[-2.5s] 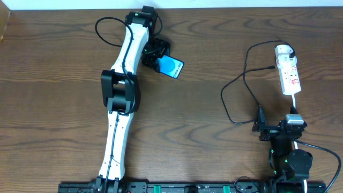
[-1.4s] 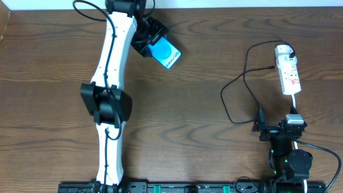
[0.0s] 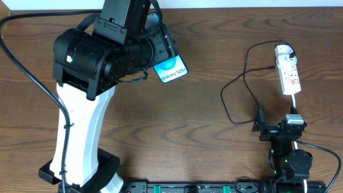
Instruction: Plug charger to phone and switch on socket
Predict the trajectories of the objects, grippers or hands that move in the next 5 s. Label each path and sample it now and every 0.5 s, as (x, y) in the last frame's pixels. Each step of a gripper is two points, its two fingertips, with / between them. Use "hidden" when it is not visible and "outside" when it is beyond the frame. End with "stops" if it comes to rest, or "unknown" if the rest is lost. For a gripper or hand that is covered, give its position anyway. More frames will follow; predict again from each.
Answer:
blue-screen Galaxy smartphone: (165, 51) (165, 57) (166, 63) (171, 72) (176, 81) (182, 88) (188, 91) (192, 92) (201, 89) (202, 89) (204, 88)
left gripper: (177, 49)/(152, 59) (178, 52)/(153, 63) (178, 55)/(154, 67) (182, 64)/(159, 74) (186, 72)/(165, 82) (191, 77)/(170, 88) (196, 79)/(174, 91) (199, 78)/(178, 93) (205, 75)/(189, 92) stops
right gripper: (260, 106)/(293, 107) (260, 106)/(293, 107) (260, 106)/(293, 107) (260, 106)/(293, 107) (260, 106)/(293, 107) (260, 106)/(293, 107) (260, 105)/(291, 107) (261, 103)/(278, 109) (250, 108)/(265, 108) (240, 109)/(258, 112) (235, 101)/(251, 105)

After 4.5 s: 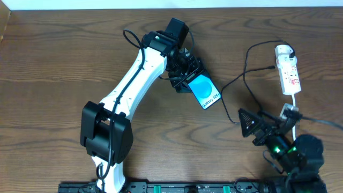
blue-screen Galaxy smartphone: (202, 89) (204, 88) (207, 86) (209, 85) (208, 84) (208, 83) (207, 83) (207, 83) (207, 83) (208, 84) (208, 86)
left gripper: (206, 75)/(189, 92) (206, 73)/(191, 92) (208, 71)/(194, 90) (209, 69)/(196, 89) (208, 68)/(195, 87) (207, 67)/(195, 85) (201, 67)/(186, 85) (171, 81)/(150, 96) (140, 100)/(125, 111) (142, 90)/(134, 117) (171, 76)/(167, 106)
right gripper: (240, 109)/(258, 112) (235, 101)/(251, 105) (217, 95)/(231, 99) (204, 89)/(215, 94) (206, 88)/(215, 94) (207, 86)/(215, 93) (208, 85)/(215, 93) (208, 85)/(215, 93) (208, 85)/(215, 93) (208, 86)/(215, 94) (208, 87)/(214, 96)

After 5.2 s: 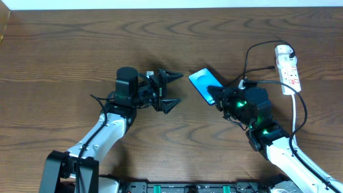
blue-screen Galaxy smartphone: (207, 86) (197, 87) (192, 90) (191, 87) (190, 85) (183, 91) (178, 100) (188, 102) (192, 101) stops
left gripper: (183, 75)/(181, 100) (188, 71)/(186, 95) (190, 72)/(183, 91) (189, 76)/(184, 88) (189, 77)/(184, 86) (180, 85)/(175, 91) (172, 95)/(166, 100) (185, 93)/(180, 98) (190, 91)/(186, 95) stops
right gripper: (207, 87)/(213, 96) (197, 87)/(204, 98) (193, 90)/(201, 101) (192, 88)/(201, 102) (193, 86)/(199, 104) (198, 87)/(202, 107) (207, 85)/(208, 106) (208, 63)/(206, 83) (212, 52)/(208, 71) (225, 52)/(220, 67) (226, 56)/(221, 69)

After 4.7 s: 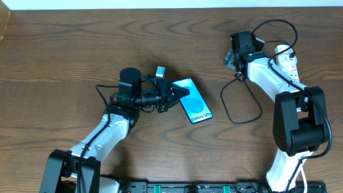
blue-screen Galaxy smartphone: (192, 101) (192, 101) (192, 101) (192, 101) (192, 101) (192, 101) (192, 101) (191, 98) (187, 91) (183, 84) (182, 84)
black charging cable: (250, 80) (250, 80) (249, 80) (244, 85) (242, 88) (243, 88) (242, 88) (245, 88) (246, 96) (246, 105) (246, 107)
left gripper: (190, 92)/(186, 95) (190, 92)/(186, 95) (190, 92)/(186, 95) (190, 92)/(186, 95) (190, 92)/(186, 95) (190, 92)/(186, 95) (190, 92)/(186, 95) (189, 89)/(184, 93) (184, 83)/(181, 86) (180, 76)/(177, 79) (180, 75)/(176, 78)
right gripper: (230, 51)/(224, 65) (224, 59)/(218, 72) (221, 66)/(217, 75) (205, 79)/(205, 85) (204, 86)/(205, 91) (206, 78)/(206, 82) (201, 77)/(203, 81) (210, 77)/(211, 81) (209, 98)/(210, 102) (207, 120)/(209, 123) (205, 126)/(207, 129)

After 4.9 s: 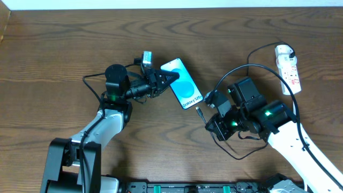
left gripper: (180, 75)/(176, 78) (180, 76)/(177, 79) (180, 76)/(177, 79) (180, 76)/(177, 79) (181, 77)/(177, 80) (180, 76)/(177, 79) (180, 75)/(177, 77) (180, 74)/(177, 77) (179, 73)/(177, 75) (183, 77)/(180, 79) (187, 81)/(184, 83)
right gripper: (205, 126)/(207, 129) (202, 126)/(205, 129) (200, 127)/(203, 130) (200, 128)/(202, 131) (199, 128)/(202, 131) (199, 126)/(202, 129) (198, 120)/(201, 124) (196, 115)/(199, 118) (194, 111)/(197, 115) stops

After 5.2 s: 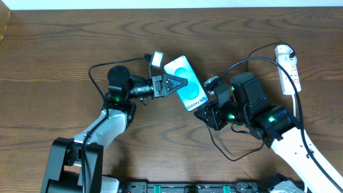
blue-screen Galaxy smartphone: (186, 83) (185, 81) (185, 79) (187, 73) (194, 53) (200, 57) (203, 84) (202, 90) stops
black charging cable: (247, 106) (248, 105) (248, 104) (248, 101) (249, 94) (248, 98) (248, 109) stops
left gripper: (188, 82)/(185, 84) (188, 79)/(184, 81) (187, 77)/(184, 79) (188, 71)/(185, 74) (196, 51)/(192, 55) (202, 55)/(198, 58) (205, 82)/(200, 82) (204, 88)/(199, 86) stops
right gripper: (194, 113)/(198, 115) (201, 112)/(204, 115) (200, 111)/(204, 114) (206, 109)/(212, 115) (243, 98)/(251, 128) (249, 95)/(253, 125) (246, 93)/(250, 121) (241, 88)/(244, 114) stops

